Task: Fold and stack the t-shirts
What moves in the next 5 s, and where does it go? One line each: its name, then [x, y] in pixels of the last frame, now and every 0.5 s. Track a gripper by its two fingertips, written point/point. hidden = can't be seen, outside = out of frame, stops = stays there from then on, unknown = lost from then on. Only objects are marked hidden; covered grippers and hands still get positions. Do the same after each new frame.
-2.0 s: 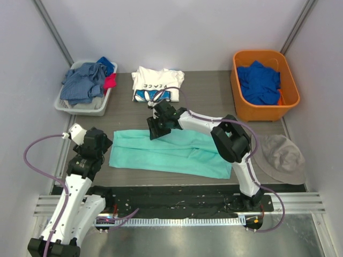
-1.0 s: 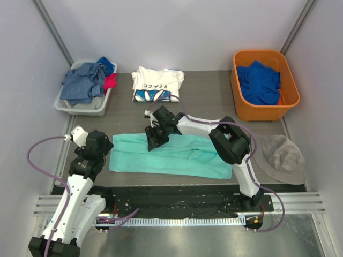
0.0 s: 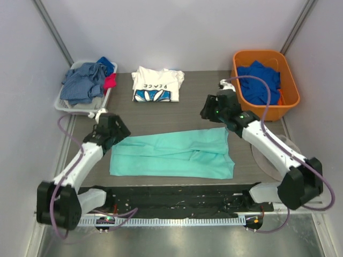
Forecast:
teal t-shirt: [174, 155] [174, 155] [174, 155] [174, 155] [175, 155] [173, 152] [154, 139] [152, 140] stops
robot's left gripper: [116, 140]/[128, 132] [170, 117]/[182, 118] [191, 121]/[202, 125] [196, 126]/[205, 132] [199, 133]/[205, 138] [203, 134]/[203, 135] [163, 106]/[163, 106] [152, 112]/[162, 109] [119, 111]/[137, 105] [101, 124]/[120, 116] [96, 129]/[116, 120]
robot's right gripper: [200, 114]/[210, 115] [209, 124]/[219, 125] [211, 125]/[222, 126] [212, 126]/[223, 127] [211, 127]/[223, 128] [212, 128]/[223, 129] [211, 129]/[223, 131] [209, 131]/[221, 133] [186, 158]/[199, 158] [158, 166]/[170, 168] [143, 164]/[144, 164]

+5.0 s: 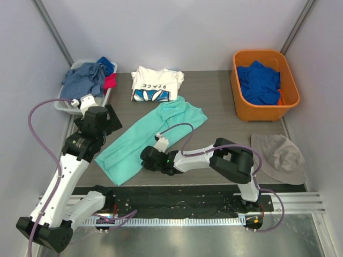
teal t-shirt: [151, 139] [167, 145] [189, 146] [191, 147] [192, 148] [192, 148] [192, 148] [192, 148] [190, 144] [188, 139] [186, 138]
robot's left gripper: [96, 129]/[116, 120] [99, 133]/[118, 124] [106, 135]/[125, 128] [126, 132]/[144, 128] [165, 118]/[182, 119] [176, 109]/[192, 111] [184, 105]/[198, 107] [196, 110]/[196, 110] [194, 102]/[194, 102] [182, 94]/[183, 93] [177, 91]/[190, 87]
robot's right gripper: [143, 164]/[144, 164] [173, 168]/[173, 168] [203, 174]/[203, 174] [205, 170]/[217, 173] [211, 153]/[222, 157] [211, 153]/[223, 156] [211, 152]/[224, 156] [212, 151]/[225, 155] [212, 151]/[225, 155] [209, 149]/[222, 153] [209, 147]/[223, 151]

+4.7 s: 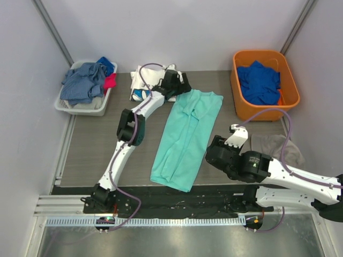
teal t-shirt: [186, 138] [186, 138] [186, 138] [186, 138] [186, 138] [186, 138] [186, 138] [189, 139] [193, 140] stops
folded white printed t-shirt: [155, 85] [148, 84] [140, 84] stops
robot's left gripper: [178, 92]/[191, 88] [175, 91]/[188, 86] [161, 90]/[174, 84] [159, 89]/[173, 82] [150, 125]/[167, 120] [138, 151]/[155, 146] [134, 154]/[151, 148] [132, 158]/[149, 152] [133, 159]/[150, 154] [146, 142]/[163, 139] [149, 141]/[166, 138]
robot's right gripper: [208, 148]/[222, 152] [210, 146]/[223, 150] [210, 146]/[223, 150] [209, 146]/[223, 150] [206, 157]/[219, 161] [193, 168]/[205, 170] [195, 174]/[201, 175] [202, 174]/[202, 174] [213, 170]/[216, 171] [212, 150]/[222, 153] [212, 121]/[220, 125]

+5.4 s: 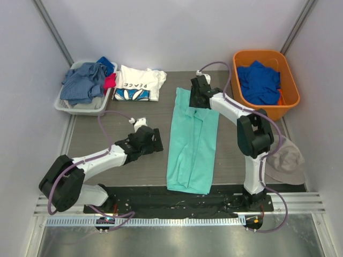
robot's right gripper: [192, 105]/[199, 105] [189, 110]/[195, 109] [185, 113]/[191, 111] [184, 114]/[190, 112] [182, 114]/[189, 111] [183, 115]/[190, 112] [184, 119]/[190, 117] [187, 117]/[187, 117] [193, 113]/[193, 113] [192, 112]/[195, 111] [188, 111]/[194, 109]

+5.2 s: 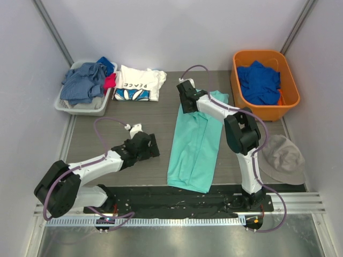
robot's left gripper: [141, 154]/[158, 150] [141, 155]/[158, 151] [141, 155]/[157, 151] [139, 156]/[156, 151] [138, 157]/[155, 153] [137, 158]/[154, 153] [137, 158]/[154, 153] [137, 156]/[154, 152] [140, 158]/[157, 155] [145, 155]/[162, 152] [130, 160]/[147, 155]
robot's right gripper: [188, 110]/[194, 109] [193, 109]/[193, 109] [210, 110]/[210, 110] [211, 118]/[217, 119] [209, 98]/[217, 99] [196, 103]/[204, 103] [210, 105]/[218, 106] [213, 103]/[222, 104] [216, 127]/[225, 129] [205, 115]/[214, 116] [202, 104]/[211, 104]

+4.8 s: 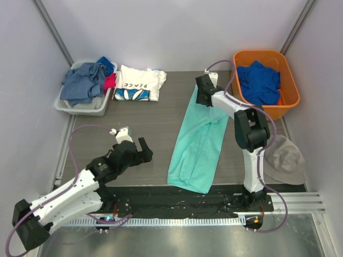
teal t-shirt: [200, 139] [197, 136] [195, 132] [194, 131] stops
robot's left gripper: [135, 156]/[152, 152] [128, 163]/[145, 158] [126, 163]/[143, 158] [125, 164]/[143, 159] [125, 163]/[143, 158] [125, 162]/[143, 157] [150, 164]/[168, 162] [177, 177]/[195, 178] [170, 174]/[187, 172] [167, 175]/[183, 173] [178, 174]/[188, 172]
robot's right gripper: [202, 101]/[211, 102] [197, 102]/[206, 102] [186, 98]/[196, 96] [182, 99]/[191, 96] [179, 98]/[189, 96] [179, 95]/[190, 94] [205, 122]/[224, 125] [217, 144]/[235, 150] [215, 146]/[233, 152] stops

